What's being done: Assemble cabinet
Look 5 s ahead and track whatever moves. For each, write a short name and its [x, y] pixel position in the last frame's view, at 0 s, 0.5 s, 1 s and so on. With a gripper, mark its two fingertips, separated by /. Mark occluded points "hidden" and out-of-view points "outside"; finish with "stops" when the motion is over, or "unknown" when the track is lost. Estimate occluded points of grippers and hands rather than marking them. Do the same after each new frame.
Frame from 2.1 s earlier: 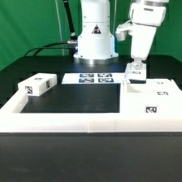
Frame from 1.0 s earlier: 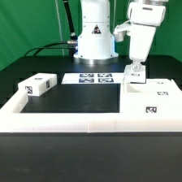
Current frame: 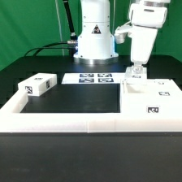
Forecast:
white cabinet door panel: [136, 75] [136, 75] [135, 75] [136, 77] [137, 79] [138, 82] [141, 86] [142, 88] stops
white cabinet body: [152, 98] [153, 98] [154, 98] stops
gripper: [137, 71]/[137, 70] [135, 71]/[135, 70] [135, 71]/[135, 70] [135, 73]/[134, 72] [136, 75]/[135, 75] [137, 77]/[136, 76] [141, 83]/[140, 82] [142, 86]/[142, 85] [143, 89]/[139, 81] [129, 78]/[126, 68] [121, 66]/[130, 62]

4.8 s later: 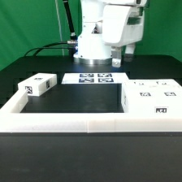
white cabinet door panel: [142, 88] [142, 88] [142, 88] [142, 88] [142, 88] [142, 88] [142, 88] [142, 88] [142, 88] [142, 87] [142, 83]
white cabinet body: [155, 99] [155, 99] [155, 99] [155, 99] [155, 99] [155, 99] [155, 99] [155, 99] [155, 99] [155, 97] [154, 92]
gripper: [117, 67]/[124, 62] [120, 68]/[129, 63] [113, 69]/[137, 66] [113, 69]/[143, 67] [123, 80]/[155, 78] [125, 84]/[157, 82] [128, 92]/[160, 90] [127, 97]/[158, 95] [128, 97]/[156, 96] [141, 97]/[145, 97] [143, 97]/[143, 97]

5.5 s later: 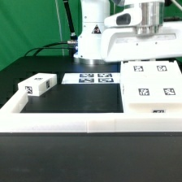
white cabinet door panel: [141, 80] [144, 77] [145, 77] [144, 79] [146, 87] [146, 89] stops
white cabinet body: [153, 87] [155, 83] [156, 81] [156, 80] [157, 85] stops
gripper: [143, 80]/[144, 80] [148, 61]/[148, 60] [149, 59]/[149, 59] [150, 50]/[151, 50] [152, 49]/[152, 49] [144, 50]/[159, 49] [118, 49]/[151, 49] [77, 55]/[110, 55] [78, 55]/[112, 55] [45, 58]/[77, 59] [36, 62]/[67, 63]

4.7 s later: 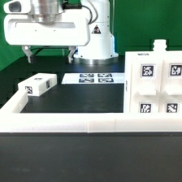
white rectangular cabinet top: [38, 84] [38, 84] [38, 84] [38, 84] [38, 84] [38, 84] [42, 81] [60, 61] [86, 42] [101, 36] [121, 27]
gripper: [34, 62]/[65, 62] [36, 62]/[67, 63] [21, 66]/[50, 68] [18, 73]/[46, 75] [21, 81]/[48, 83] [26, 82]/[47, 84] [27, 82]/[47, 84] [45, 62]/[66, 62] [75, 41]/[99, 41] [88, 42]/[112, 42] [104, 27]/[131, 28]

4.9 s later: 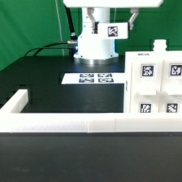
white rectangular cabinet top: [112, 31] [127, 27] [143, 26] [156, 29] [161, 33] [161, 39] [161, 42] stops
gripper: [99, 30]/[125, 30] [116, 26]/[144, 26] [128, 25]/[157, 25] [144, 29]/[173, 30] [144, 31]/[174, 32] [145, 35]/[175, 35] [145, 40]/[174, 40] [145, 39]/[174, 40] [145, 39]/[176, 40] [144, 40]/[175, 41] [148, 40]/[175, 42]

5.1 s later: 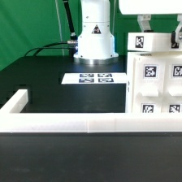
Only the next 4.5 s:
gripper: [150, 40]/[174, 42] [153, 40]/[170, 42] [158, 40]/[164, 42] [164, 40]/[160, 42] [170, 34]/[166, 35] [172, 26]/[171, 24] [162, 27]/outside [157, 28]/outside [152, 29]/outside [152, 31]/outside

